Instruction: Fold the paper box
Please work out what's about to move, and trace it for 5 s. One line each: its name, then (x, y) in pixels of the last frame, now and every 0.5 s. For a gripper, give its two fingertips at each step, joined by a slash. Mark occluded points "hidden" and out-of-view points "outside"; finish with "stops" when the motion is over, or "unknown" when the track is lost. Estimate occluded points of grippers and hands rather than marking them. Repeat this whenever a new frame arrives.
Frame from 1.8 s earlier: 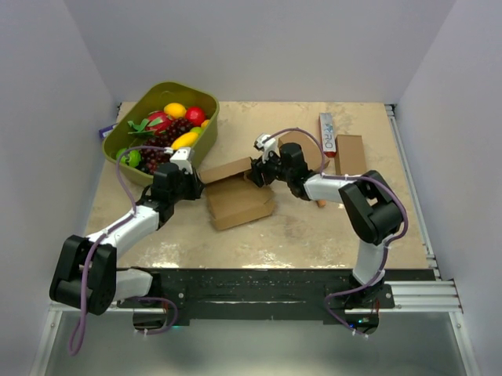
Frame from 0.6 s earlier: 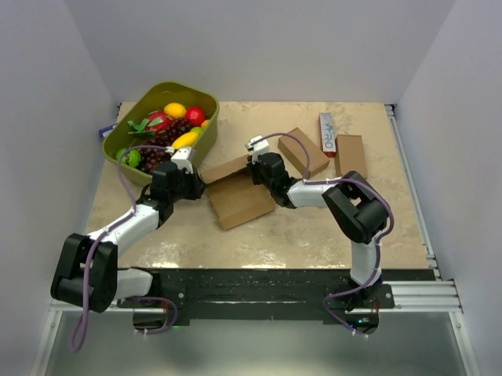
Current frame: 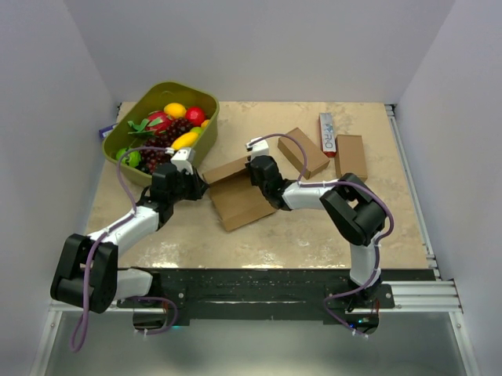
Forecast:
brown cardboard box with hinged lid: (239, 193) (242, 193) (244, 193) (244, 195) (243, 195) (242, 192) (241, 182) (239, 171) (240, 184) (240, 197) (240, 201)
robot's left gripper: (207, 185)/(208, 185) (202, 183)/(216, 185) (203, 168)/(220, 172) (228, 176)/(243, 188) (227, 169)/(240, 183) (231, 167)/(235, 172) (222, 162)/(222, 162) (226, 168)/(226, 168) (230, 182)/(230, 182) (220, 199)/(232, 200) (199, 211)/(218, 212)
robot's right gripper: (254, 168)/(255, 168) (244, 175)/(264, 168) (263, 178)/(286, 173) (287, 173)/(312, 173) (289, 178)/(313, 178) (287, 179)/(311, 178) (288, 178)/(312, 177) (291, 179)/(316, 179) (298, 186)/(322, 187) (300, 187)/(325, 188) (299, 183)/(323, 184)

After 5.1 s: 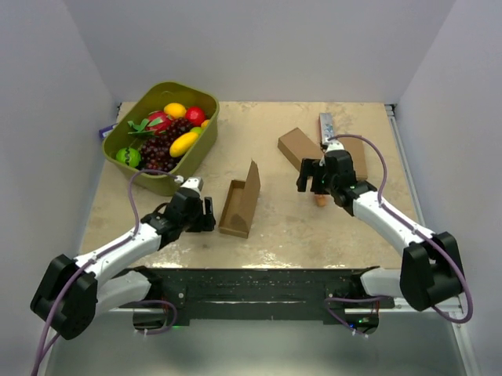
brown cardboard box with hinged lid: (240, 201) (246, 205) (225, 203) (231, 196) stops
robot's left gripper: (196, 221)/(214, 221) (214, 231)/(228, 233) (234, 229)/(247, 232) (235, 210)/(253, 218) (192, 141)/(216, 148) (189, 152)/(211, 159) (188, 150)/(211, 157) (169, 147)/(189, 149) (151, 145)/(175, 145) stops
robot's right gripper: (298, 183)/(321, 183) (267, 207)/(287, 205) (237, 184)/(254, 182) (277, 153)/(299, 152) (308, 178)/(331, 178) (310, 194)/(328, 195) (314, 192)/(324, 193) (247, 158)/(258, 151) (201, 221)/(207, 211) (224, 200)/(229, 191) (229, 195)/(236, 183)

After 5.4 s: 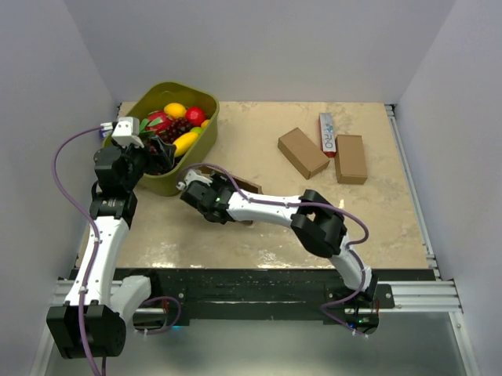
brown cardboard box with hinged lid: (232, 196) (232, 195) (232, 195) (233, 198) (238, 197) (239, 197) (239, 197) (239, 197) (241, 196) (247, 196) (250, 198)
pink toy ice cream cone: hidden (236, 196) (236, 196) (235, 198) (240, 197) (241, 197) (241, 197) (241, 197) (242, 197) (247, 198) (249, 198)
robot's left gripper: (150, 146)/(174, 146) (156, 148)/(178, 150) (163, 149)/(184, 153) (177, 152)/(198, 160) (187, 154)/(207, 168) (190, 158)/(210, 172) (190, 157)/(209, 171) (189, 157)/(209, 171) (192, 159)/(211, 173) (206, 172)/(224, 186) (196, 188)/(216, 194)
robot's right gripper: (226, 198)/(235, 183) (226, 189)/(249, 171) (229, 185)/(245, 167) (234, 176)/(234, 176) (240, 173)/(240, 172) (243, 173)/(266, 152) (265, 200)/(290, 192) (260, 199)/(280, 195) (267, 194)/(275, 192) (279, 183)/(285, 181) (273, 183)/(279, 180)

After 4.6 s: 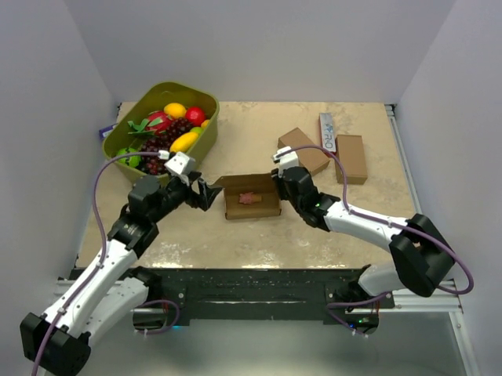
brown cardboard box with hinged lid: (250, 196) (250, 198) (250, 198) (250, 198) (250, 197) (255, 194) (258, 193) (258, 196) (258, 199) (259, 205) (260, 211)
pink toy ice cream cone: (249, 198) (249, 198) (249, 198) (249, 198) (249, 198) (254, 196) (256, 194) (257, 197) (257, 200) (259, 204) (261, 208)
robot's left gripper: (201, 174)/(221, 186) (194, 187)/(215, 193) (200, 186)/(217, 192) (207, 185)/(220, 190) (217, 189)/(219, 190) (227, 186)/(227, 186) (232, 186)/(232, 186) (234, 188)/(234, 188) (234, 192)/(234, 192) (238, 201)/(238, 201) (236, 200)/(236, 200)
robot's right gripper: (277, 181)/(284, 179) (273, 184)/(279, 181) (274, 185)/(279, 183) (276, 188)/(279, 187) (278, 188)/(279, 188) (282, 185)/(283, 185) (283, 187)/(284, 186) (284, 190)/(284, 190) (283, 193)/(284, 193) (270, 205)/(293, 201) (274, 224)/(298, 215)

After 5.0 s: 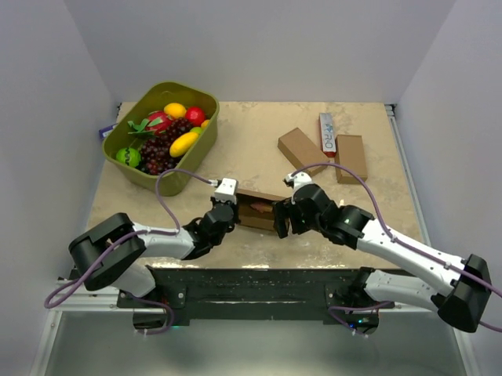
brown cardboard box with hinged lid: (260, 211) (262, 212) (263, 223) (262, 234) (261, 236) (262, 238) (262, 240) (259, 240) (259, 239) (260, 238) (265, 233)
robot's left gripper: (237, 199)/(237, 199) (238, 201)/(238, 201) (227, 212)/(239, 216) (221, 222)/(238, 231) (219, 228)/(235, 238) (248, 199)/(259, 207) (241, 241)/(248, 245) (234, 216)/(244, 220) (221, 214)/(232, 218) (219, 216)/(230, 220) (218, 216)/(229, 220)
robot's right gripper: (275, 226)/(298, 217) (263, 204)/(283, 195) (257, 208)/(277, 203) (260, 214)/(280, 210) (261, 214)/(280, 210) (264, 212)/(284, 207) (274, 211)/(296, 206) (262, 232)/(286, 218) (250, 251)/(271, 231) (244, 253)/(265, 232) (253, 244)/(265, 233)

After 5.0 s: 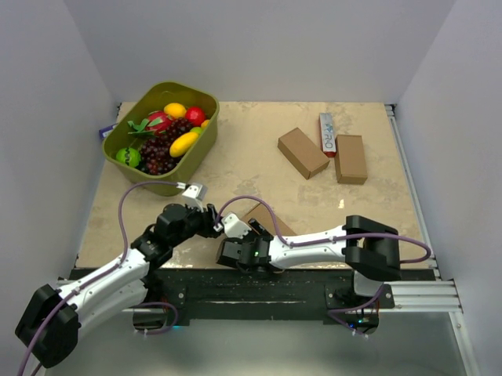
brown cardboard box with hinged lid: (264, 233) (268, 230) (262, 225) (255, 221) (256, 222) (257, 223) (260, 225) (264, 227) (261, 225) (266, 223) (265, 224)
robot's left gripper: (218, 216)/(229, 220) (218, 220)/(229, 224) (205, 219)/(220, 222) (202, 209)/(221, 212) (225, 192)/(242, 198) (234, 202)/(245, 209) (233, 214)/(240, 217) (227, 222)/(239, 227) (220, 215)/(235, 218) (226, 204)/(239, 206) (236, 198)/(247, 202)
robot's right gripper: (251, 245)/(265, 232) (257, 237)/(261, 233) (245, 235)/(251, 227) (234, 242)/(250, 219) (240, 234)/(264, 217) (260, 235)/(286, 229) (267, 228)/(290, 231) (264, 206)/(288, 204) (241, 236)/(258, 211) (239, 245)/(249, 218) (236, 251)/(245, 224)

